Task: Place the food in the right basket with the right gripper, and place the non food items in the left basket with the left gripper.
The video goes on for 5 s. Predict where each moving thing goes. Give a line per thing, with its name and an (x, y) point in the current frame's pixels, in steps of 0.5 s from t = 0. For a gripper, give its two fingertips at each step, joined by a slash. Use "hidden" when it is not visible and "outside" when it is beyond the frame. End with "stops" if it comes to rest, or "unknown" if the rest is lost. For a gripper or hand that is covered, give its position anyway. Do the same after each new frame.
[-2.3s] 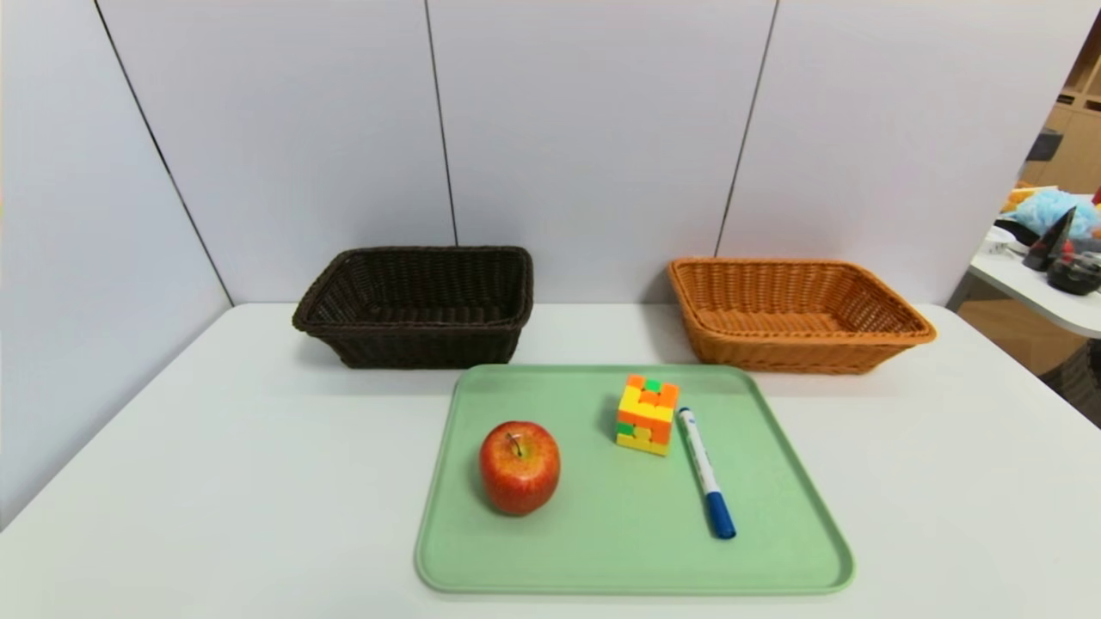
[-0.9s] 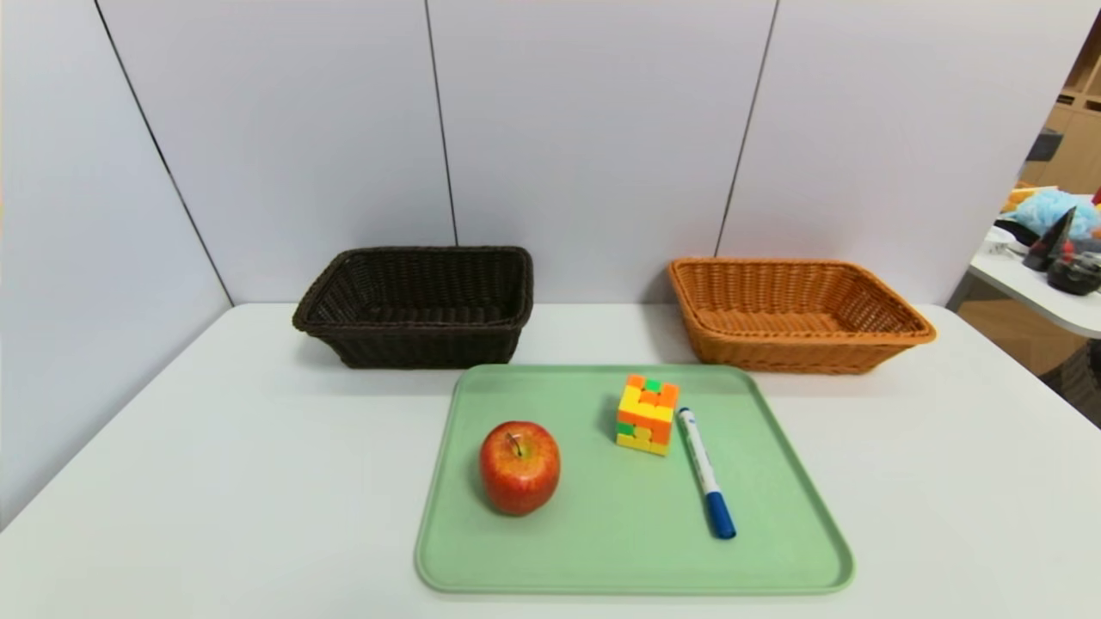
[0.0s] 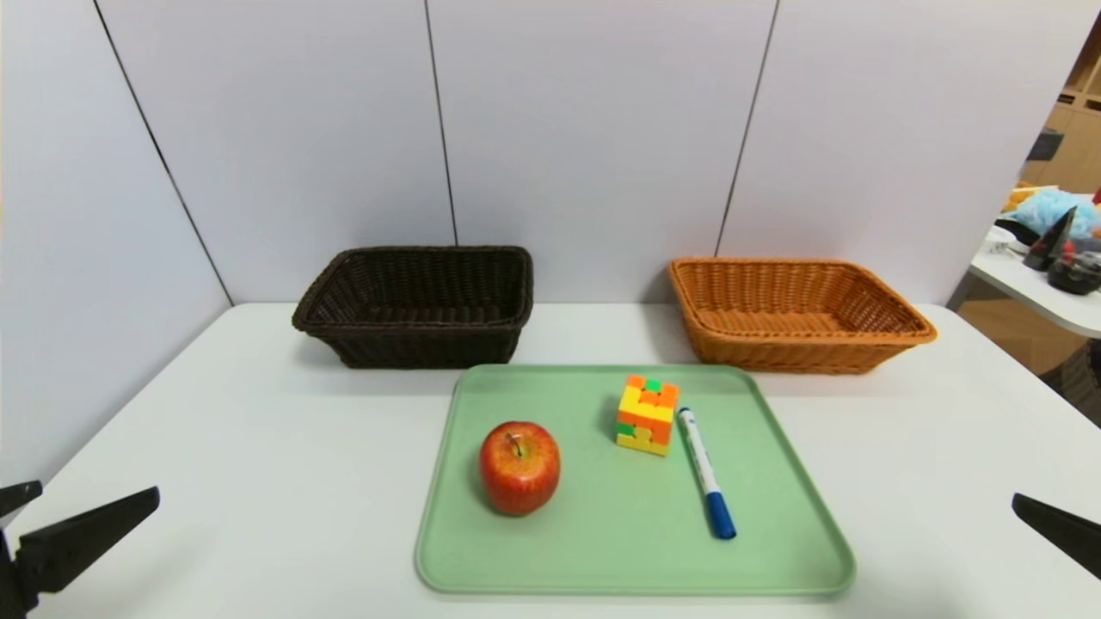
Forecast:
left gripper: (158, 495)/(41, 488) (232, 431)/(134, 424) (309, 404)/(231, 391) (369, 426)/(309, 402) (386, 433)/(327, 408) (390, 437)/(331, 413) (392, 440)/(333, 416) stops
right gripper: (1013, 500)/(1099, 481) (927, 448)/(1006, 423) (836, 427)/(904, 392) (746, 441)/(807, 397) (700, 446)/(764, 410) (688, 473)/(748, 445) (678, 485)/(739, 463) stops

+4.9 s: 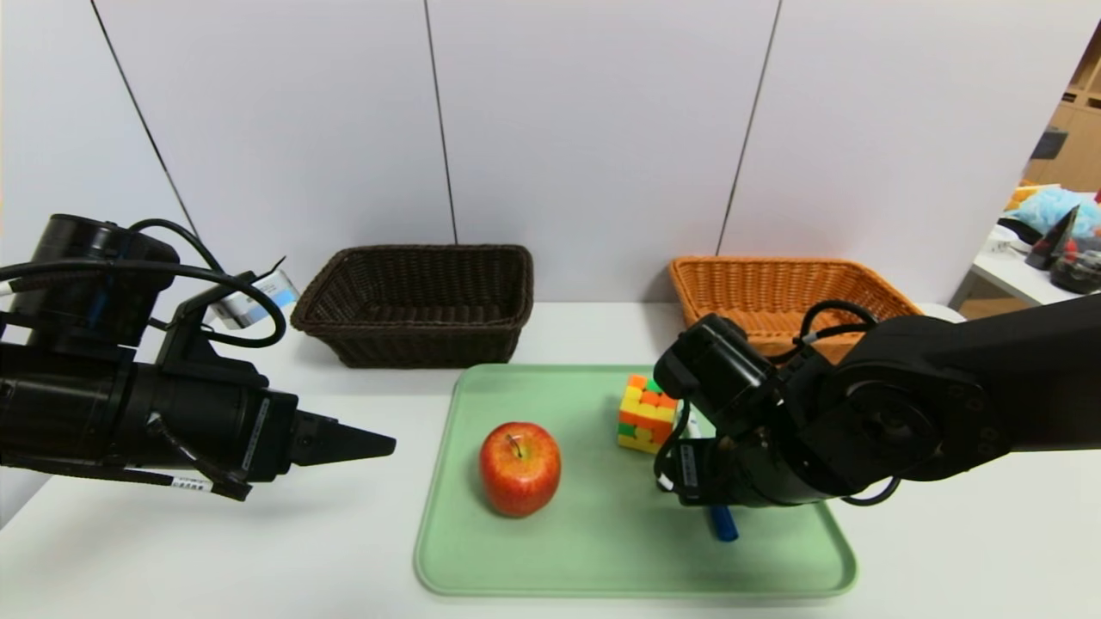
white marker with blue cap: (707, 473) (707, 473) (707, 473) (703, 399) (699, 325) (617, 260) (540, 231) (477, 219) (450, 246) (454, 280) hidden
left gripper: (396, 445)/(337, 421) (397, 447)/(339, 423) (397, 447)/(339, 423) (395, 444)/(336, 420) (393, 441)/(334, 417) (391, 444)/(330, 422) (388, 448)/(326, 428) (385, 453)/(323, 432) stops
right gripper: (673, 480)/(735, 466) (682, 483)/(729, 471) (700, 481)/(717, 476) (696, 406)/(713, 401) (692, 330)/(709, 325) (612, 274)/(629, 269) (534, 251)/(552, 246) (473, 243)/(490, 238) (446, 270)/(464, 264) (443, 287)/(469, 277) (431, 278)/(480, 260)

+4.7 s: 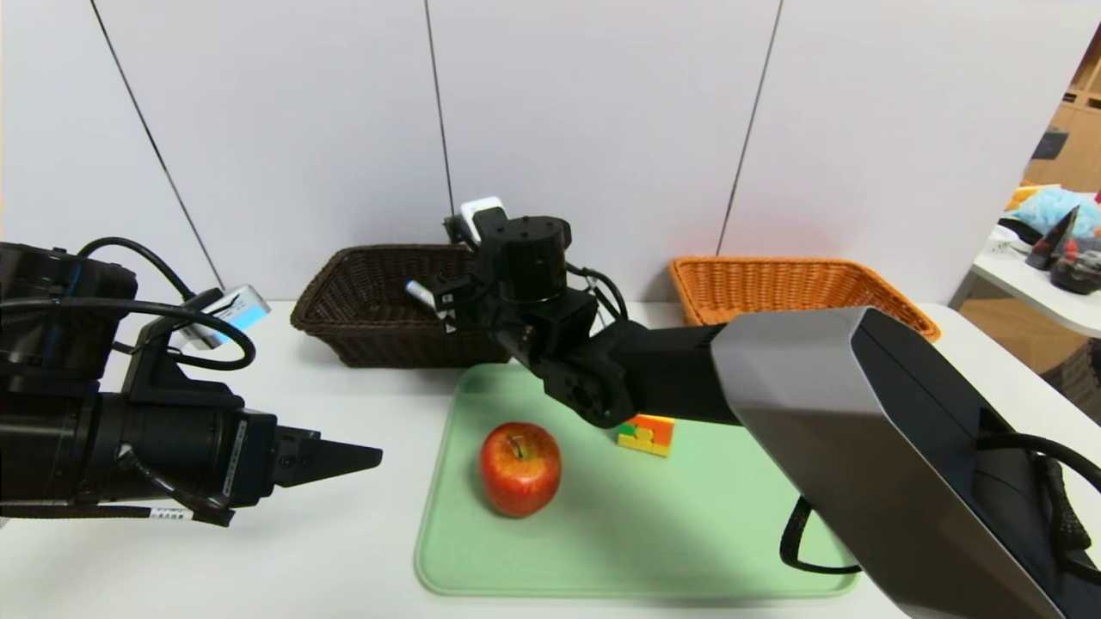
left gripper: (382, 456)/(320, 435) (379, 451)/(317, 430) (366, 441)/(305, 420) stops
right gripper: (433, 292)/(475, 275) (430, 271)/(483, 253) (469, 243)/(520, 229) (513, 244)/(563, 231) (576, 292)/(623, 273) (601, 347)/(643, 322) (626, 402)/(662, 371) (620, 414)/(654, 382) (614, 426)/(647, 393) (616, 438)/(647, 401) (621, 440)/(649, 404)

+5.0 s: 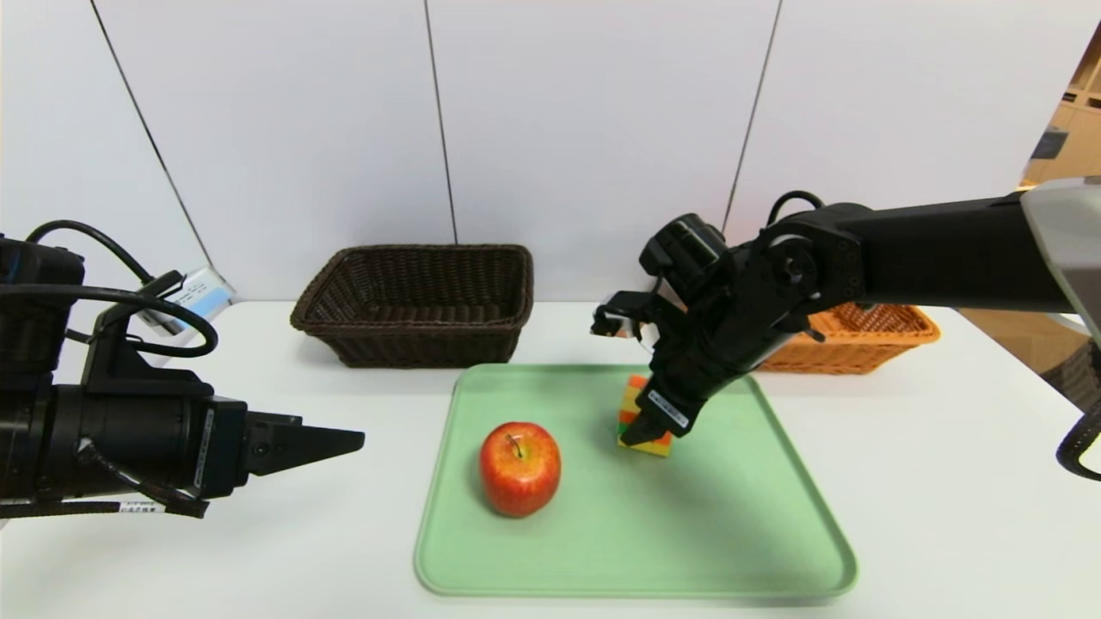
colourful puzzle cube: (647, 416) (648, 418) (615, 364) (572, 311) (531, 266) (497, 252) (475, 259) (470, 271) (473, 282) (471, 290) (458, 301)
left gripper: (365, 440)/(301, 420) (365, 440)/(301, 420) (363, 444)/(301, 424) (364, 450)/(301, 431) (364, 458)/(301, 439) (364, 465)/(303, 445) (366, 471)/(305, 450) (367, 477)/(305, 456) (370, 476)/(306, 456) (373, 470)/(310, 451) (371, 462)/(309, 443)
right gripper: (621, 440)/(649, 404) (629, 434)/(650, 402) (596, 376)/(621, 349) (552, 323)/(579, 299) (509, 277)/(541, 256) (474, 262)/(510, 244) (453, 270)/(490, 252) (448, 284)/(486, 265) (451, 296)/(489, 275) (453, 297)/(495, 276) (457, 289)/(507, 266)

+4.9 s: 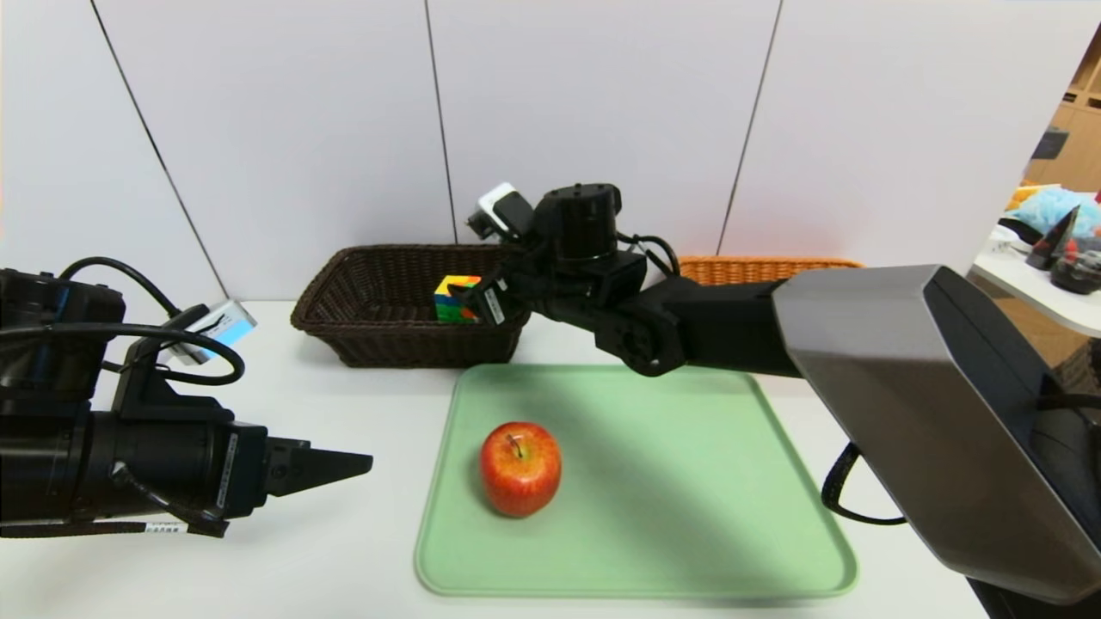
left gripper: (372, 463)/(310, 444) (367, 458)/(305, 438) (366, 457)/(305, 437) (390, 438)/(331, 412) (470, 433)/(409, 397) (527, 446)/(460, 408) (570, 464)/(497, 427) (582, 457)/(480, 438) (584, 456)/(468, 448) (581, 461)/(466, 453) (577, 470)/(467, 462)
right gripper: (449, 292)/(499, 268) (508, 268)/(556, 251) (583, 319)/(625, 295) (675, 433)/(713, 398) (731, 509)/(771, 462) (742, 525)/(785, 476) (740, 523)/(786, 476) stops

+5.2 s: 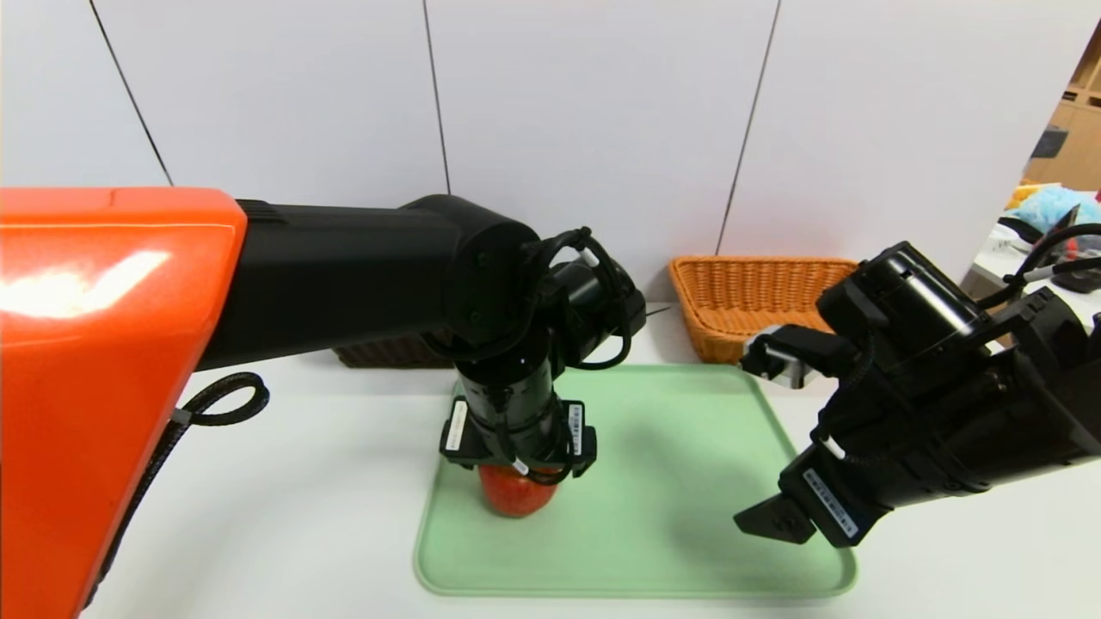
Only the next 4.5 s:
red apple: (520, 468) (520, 468) (521, 469) (525, 451) (557, 373) (590, 299) (648, 269) (683, 264) (701, 265) (716, 265)
left gripper: (576, 475)/(470, 466) (575, 479)/(470, 471) (563, 480)/(477, 471) (565, 459)/(484, 452) (596, 384)/(524, 368) (630, 311)/(565, 287) (689, 280)/(624, 259) (721, 278)/(661, 255) (736, 283)/(681, 257) (748, 286)/(697, 259)
right gripper: (735, 518)/(781, 473) (731, 519)/(778, 474) (731, 519)/(778, 475) (731, 515)/(780, 471) (730, 534)/(787, 474) (729, 551)/(793, 475) (725, 537)/(792, 464) stops

